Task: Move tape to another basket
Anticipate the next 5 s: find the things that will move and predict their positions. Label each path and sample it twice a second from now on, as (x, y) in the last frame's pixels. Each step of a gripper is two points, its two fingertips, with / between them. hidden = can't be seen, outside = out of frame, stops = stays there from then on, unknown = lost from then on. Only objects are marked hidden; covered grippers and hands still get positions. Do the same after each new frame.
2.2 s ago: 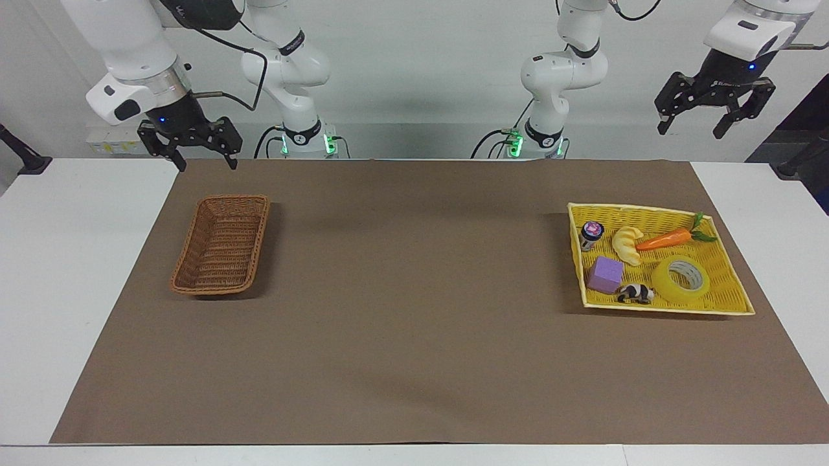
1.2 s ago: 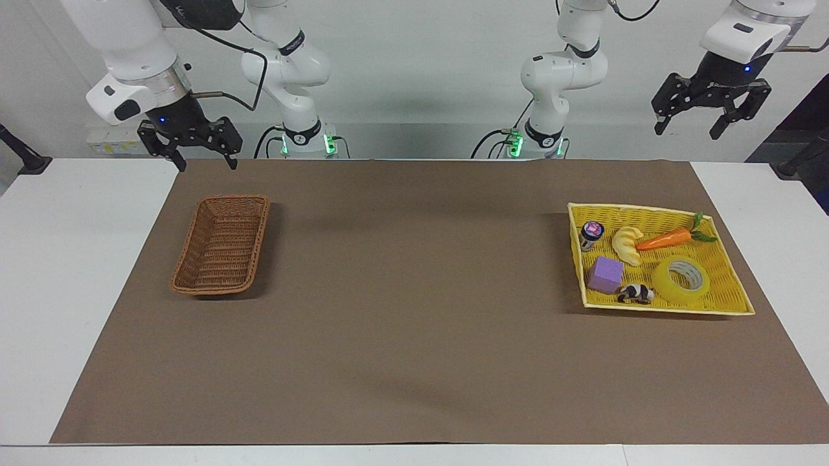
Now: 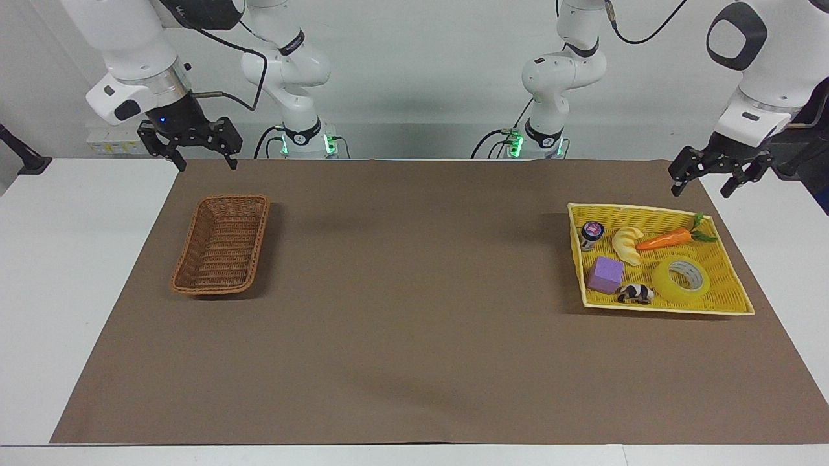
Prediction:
yellow tape roll: (680, 280) (680, 280) (680, 280) (680, 280) (680, 280) (678, 280) (676, 280) (674, 274) (660, 258) (606, 249) (549, 245)
robot's left gripper: (678, 193)/(724, 194) (686, 215)/(731, 217) (682, 231)/(725, 233) (686, 243)/(727, 246) (692, 267)/(731, 270) (689, 280)/(723, 282) (693, 283)/(706, 284) (697, 279)/(706, 280) (690, 255)/(700, 257) (628, 250)/(637, 252) (566, 247)/(573, 248)

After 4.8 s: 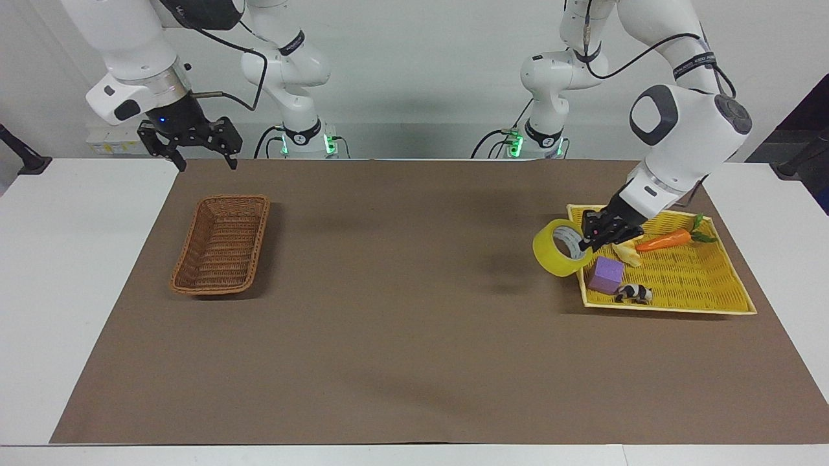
yellow tape roll: (562, 247) (520, 240) (504, 236) (495, 233) (475, 228) (462, 225) (456, 224) (453, 223) (451, 222) (452, 219) (445, 221)
robot's left gripper: (581, 248)/(589, 250) (540, 242)/(548, 244) (525, 238)/(532, 240) (515, 235)/(522, 237) (495, 229)/(503, 231) (478, 226)/(486, 227) (476, 225)/(484, 227) (471, 224)/(479, 226) (468, 223)/(479, 226) (471, 215)/(506, 224) (540, 223)/(579, 227)
robot's right gripper: (185, 168)/(232, 166) (187, 168)/(234, 166) (219, 172)/(265, 164) (296, 211)/(336, 197) (352, 219)/(385, 201) (404, 230)/(433, 214) (423, 227)/(450, 211) (436, 228)/(451, 221) (438, 229)/(450, 223) (445, 226)/(445, 226) (441, 225)/(441, 225)

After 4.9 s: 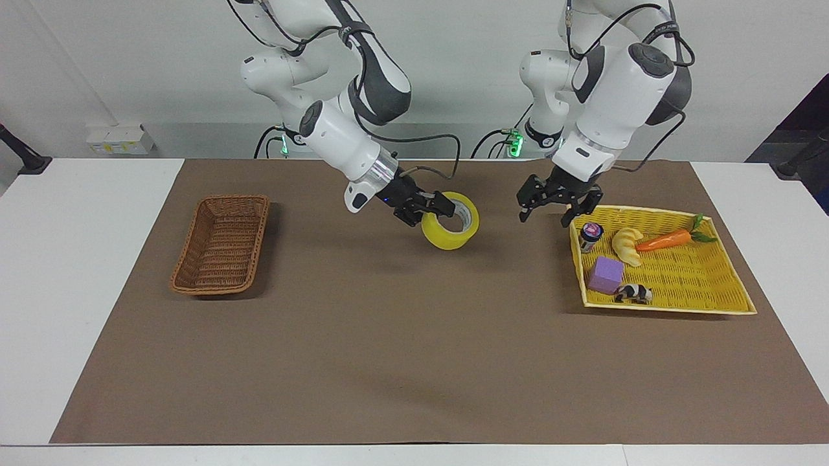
yellow tape roll: (449, 220) (424, 225) (362, 240) (303, 245) (249, 245) (217, 241) (223, 242) (224, 241) (216, 242) stops
robot's left gripper: (526, 221)/(565, 225) (625, 226)/(669, 231) (677, 183)/(727, 184) (675, 179)/(726, 180) (675, 178)/(726, 179) (669, 177)/(719, 179) (677, 171)/(726, 173) (676, 167)/(724, 169) stops
robot's right gripper: (442, 226)/(442, 226) (416, 229)/(416, 229) (351, 244)/(351, 244) (299, 246)/(299, 246) (238, 245)/(238, 245) (207, 240)/(207, 240) (209, 241)/(223, 242) (198, 236)/(233, 240) (188, 228)/(226, 231) stops

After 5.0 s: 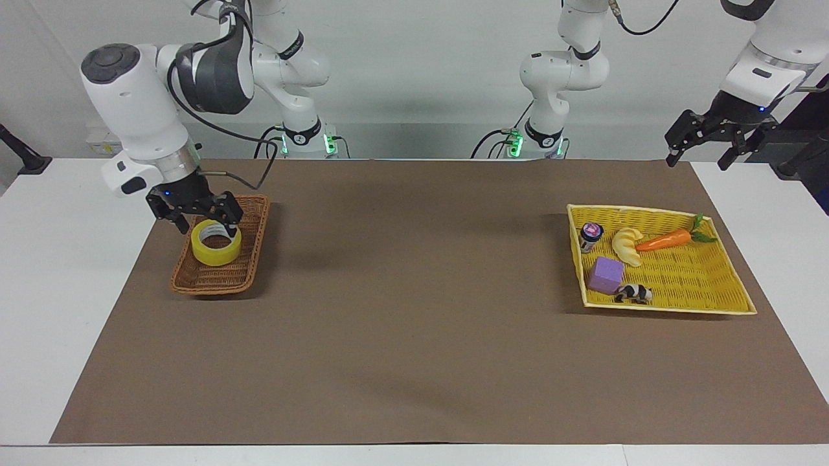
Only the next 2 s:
robot's right gripper: (188, 231)/(232, 234) (177, 193)/(226, 192) (181, 184)/(231, 181) (180, 181)/(229, 178) (183, 169)/(232, 167)

